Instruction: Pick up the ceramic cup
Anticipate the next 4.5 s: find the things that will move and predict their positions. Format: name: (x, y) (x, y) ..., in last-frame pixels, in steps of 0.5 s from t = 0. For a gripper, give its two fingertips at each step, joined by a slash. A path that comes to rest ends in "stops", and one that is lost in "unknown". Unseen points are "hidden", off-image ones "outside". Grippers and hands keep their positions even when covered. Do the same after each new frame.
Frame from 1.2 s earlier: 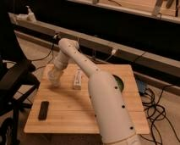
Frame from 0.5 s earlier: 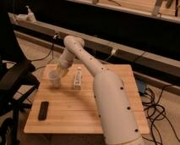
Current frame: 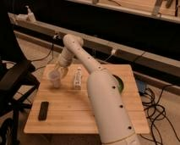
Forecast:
translucent plastic cup: (55, 79) (55, 79) (55, 79) (55, 79) (55, 79) (56, 78) (56, 79) (56, 78) (58, 77) (58, 76)
robot's right gripper: (63, 81)/(55, 71) (63, 83)/(53, 72) (64, 85)/(54, 74) (64, 86)/(55, 74) (65, 87)/(55, 76) (63, 86)/(55, 80) (59, 83)/(57, 80) (60, 82)/(57, 79) (63, 80)/(58, 76) (63, 78)/(59, 74)

